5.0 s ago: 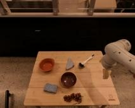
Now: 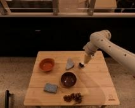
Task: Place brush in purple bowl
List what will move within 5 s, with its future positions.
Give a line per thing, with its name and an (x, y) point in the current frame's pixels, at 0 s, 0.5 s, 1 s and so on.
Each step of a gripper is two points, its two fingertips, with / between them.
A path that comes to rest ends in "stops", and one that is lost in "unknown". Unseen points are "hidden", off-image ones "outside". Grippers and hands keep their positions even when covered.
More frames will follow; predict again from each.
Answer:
robot's right gripper: (85, 62)/(84, 49) (84, 61)/(83, 49) (83, 61)/(82, 48) (81, 61)/(81, 48) (82, 61)/(81, 48) (82, 61)/(81, 49) (81, 61)/(80, 49) (81, 60)/(80, 49) (84, 61)/(82, 50) (87, 61)/(84, 49) (89, 59)/(84, 49)

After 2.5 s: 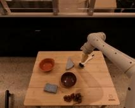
white dish brush with black bristles: (86, 61) (86, 61) (86, 61) (86, 61) (86, 61) (86, 61) (86, 61) (86, 60) (85, 60) (85, 59) (85, 58)
robot's right gripper: (82, 61)/(81, 49) (81, 61)/(80, 49) (81, 60)/(80, 49) (84, 61)/(82, 50) (87, 61)/(84, 49) (89, 59)/(84, 49) (89, 61)/(84, 51) (89, 61)/(84, 51) (89, 62)/(85, 52) (90, 63)/(86, 54) (89, 62)/(86, 55)

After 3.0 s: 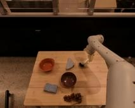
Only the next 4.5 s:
white dish brush with black bristles: (86, 61) (86, 60) (85, 60) (85, 59) (85, 58) (84, 57) (84, 56) (83, 56) (83, 55) (82, 54)
robot's right gripper: (89, 61)/(84, 51) (89, 61)/(84, 51) (89, 62)/(85, 52) (90, 63)/(86, 54) (89, 62)/(86, 55) (88, 59)/(87, 58) (89, 55)/(89, 54) (89, 53)/(89, 52) (88, 52)/(88, 51) (86, 51)/(85, 50)

